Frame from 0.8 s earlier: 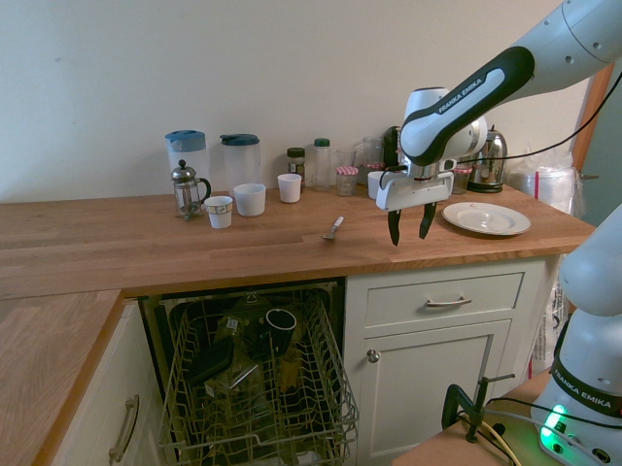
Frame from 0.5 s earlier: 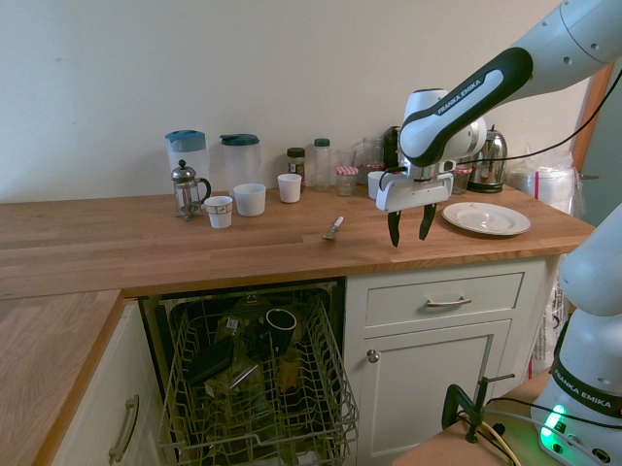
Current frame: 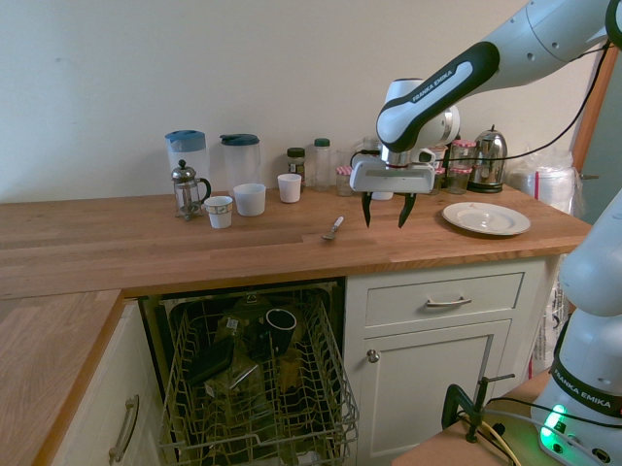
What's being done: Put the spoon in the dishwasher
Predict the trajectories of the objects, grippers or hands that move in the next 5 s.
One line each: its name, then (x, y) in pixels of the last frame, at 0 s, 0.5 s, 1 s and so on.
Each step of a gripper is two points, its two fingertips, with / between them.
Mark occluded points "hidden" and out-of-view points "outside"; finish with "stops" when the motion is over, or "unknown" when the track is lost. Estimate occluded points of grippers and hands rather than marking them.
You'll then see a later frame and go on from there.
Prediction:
metal spoon with white handle: (333, 229) (333, 229) (333, 229) (333, 229) (332, 230) (331, 230) (329, 227) (327, 210) (326, 233) (325, 279) (309, 322)
robot gripper: (368, 227)/(400, 227) (351, 228)/(381, 229) (333, 229)/(362, 230) (318, 230)/(346, 232) (318, 232)/(342, 233) (321, 232)/(337, 233) (325, 231)/(332, 231) (326, 213)/(330, 213) (324, 232)/(328, 232) (322, 272)/(326, 272) (305, 316)/(310, 316)

